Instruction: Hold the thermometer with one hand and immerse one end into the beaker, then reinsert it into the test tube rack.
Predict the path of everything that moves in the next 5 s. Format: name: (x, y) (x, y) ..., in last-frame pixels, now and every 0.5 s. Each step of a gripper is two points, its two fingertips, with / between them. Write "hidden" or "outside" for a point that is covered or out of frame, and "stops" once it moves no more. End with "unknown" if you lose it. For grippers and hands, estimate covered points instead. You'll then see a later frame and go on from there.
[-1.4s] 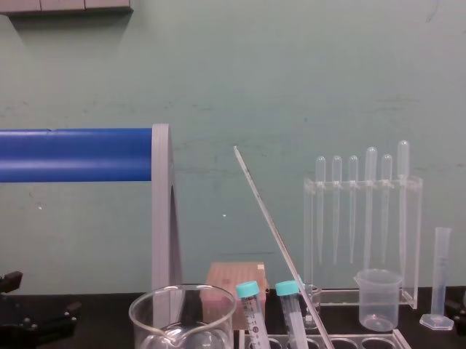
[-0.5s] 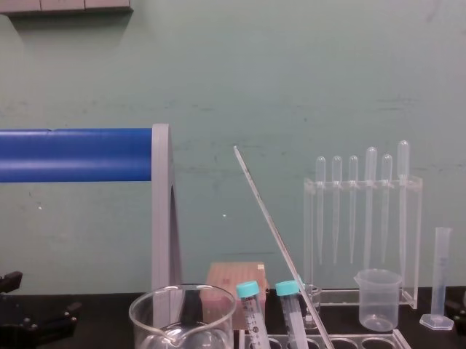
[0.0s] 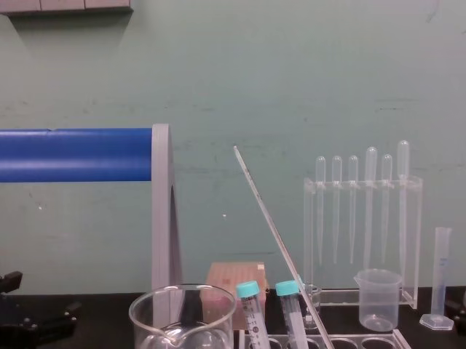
glass thermometer: (299, 281) (299, 281) (299, 281) (299, 281) (299, 281) (299, 281) (300, 280) (301, 280) (303, 279) (303, 226) (317, 67)
right gripper: outside outside outside (308, 199)/(351, 194) (239, 218)/(283, 207) (231, 225)/(274, 211) (235, 222)/(271, 210) (244, 219)/(267, 211) (252, 215)/(263, 211) (261, 152)/(269, 151) outside

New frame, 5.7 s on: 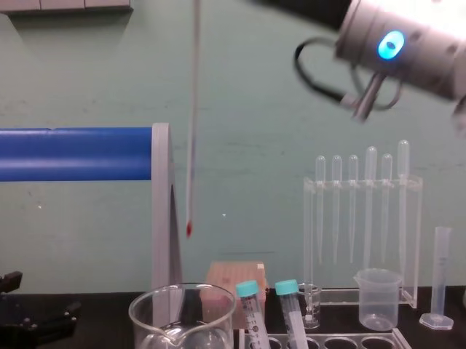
glass thermometer: (196, 55) (173, 202) (173, 239) (174, 248) (174, 248) (174, 250) stops
right gripper: outside (144, 129)/(151, 127) (143, 170)/(151, 166) (143, 179)/(151, 175) (143, 179)/(151, 175) (143, 182)/(151, 178) (141, 186)/(149, 182) stops

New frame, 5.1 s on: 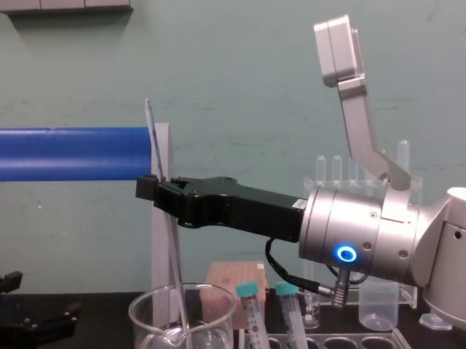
glass thermometer: (173, 253) (172, 254) (172, 256) (192, 177) (226, 45) (328, 108) (347, 183) (327, 209) (322, 243) (322, 259) (309, 265)
right gripper: (141, 188)/(149, 183) (140, 189)/(148, 185) (139, 191)/(147, 187) outside outside outside (319, 115)/(326, 112) (299, 141)/(306, 138) (289, 177)/(297, 173) (284, 193)/(293, 187) (277, 193)/(295, 185)

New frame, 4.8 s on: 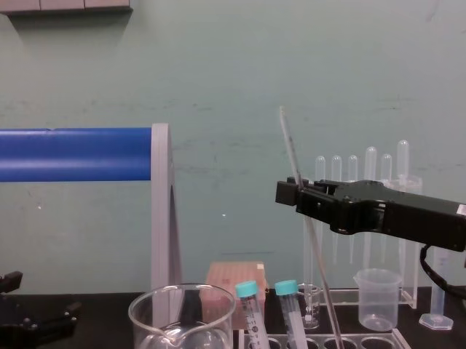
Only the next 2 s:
glass thermometer: (320, 259) (294, 274) (288, 277) stops
right gripper: (281, 193)/(293, 186) (271, 194)/(298, 182) (343, 192)/(386, 183) (382, 222)/(430, 213) (408, 261)/(459, 250)

